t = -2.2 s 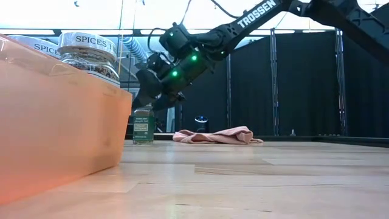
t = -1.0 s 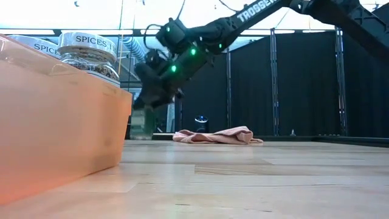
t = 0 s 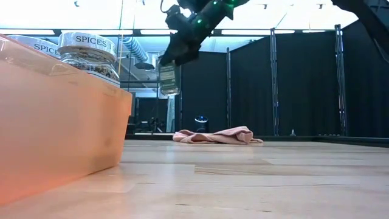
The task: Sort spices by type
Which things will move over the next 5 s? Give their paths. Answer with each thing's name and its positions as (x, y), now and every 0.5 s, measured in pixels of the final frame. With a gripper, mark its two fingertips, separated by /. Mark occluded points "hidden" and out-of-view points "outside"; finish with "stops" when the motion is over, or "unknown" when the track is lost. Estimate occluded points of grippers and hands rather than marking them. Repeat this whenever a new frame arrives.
green-labeled spice jar: (169, 74) (205, 57) (246, 51) (283, 35) (321, 22) hidden hidden hidden hidden hidden hidden
robot's left gripper: outside outside outside outside (134, 3)/outside (141, 0)/outside (145, 4)/outside (150, 9)/outside (152, 10)/outside (156, 12)/(166, 0) (159, 15)/(169, 4)
robot's right gripper: (162, 62)/(167, 67) (199, 46)/(199, 52) (239, 39)/(238, 48) (275, 18)/(274, 31) outside/(320, 12) outside outside outside outside outside outside

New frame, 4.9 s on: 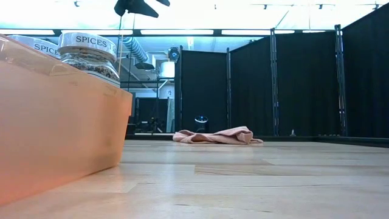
robot's left gripper: (159, 16)/(169, 4) (159, 16)/(170, 4) (159, 16)/(170, 4) (159, 16)/(170, 4) (159, 16)/(170, 4) (159, 15)/(170, 4) (163, 9)/outside outside outside outside outside

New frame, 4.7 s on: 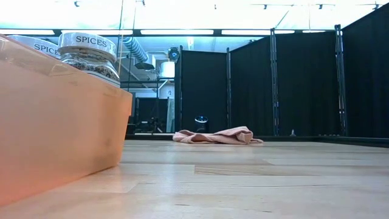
robot's left gripper: outside outside outside outside (97, 4)/outside (98, 9)/outside (98, 9)/outside (95, 4)/outside (95, 5)/outside (96, 7)/outside (97, 9)/outside
robot's right gripper: outside outside outside outside outside outside outside outside outside outside outside/(316, 22)

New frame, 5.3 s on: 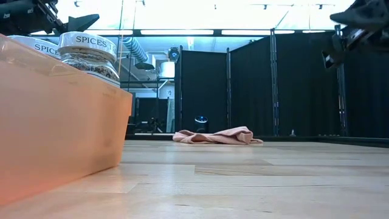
robot's left gripper: (98, 15)/outside (103, 30)/(92, 9) (103, 42)/(89, 21) (103, 38)/(88, 17) stops
robot's right gripper: (328, 21)/(309, 42) (317, 34)/(301, 53) (314, 32)/(300, 51) (310, 47)/(298, 62) stops

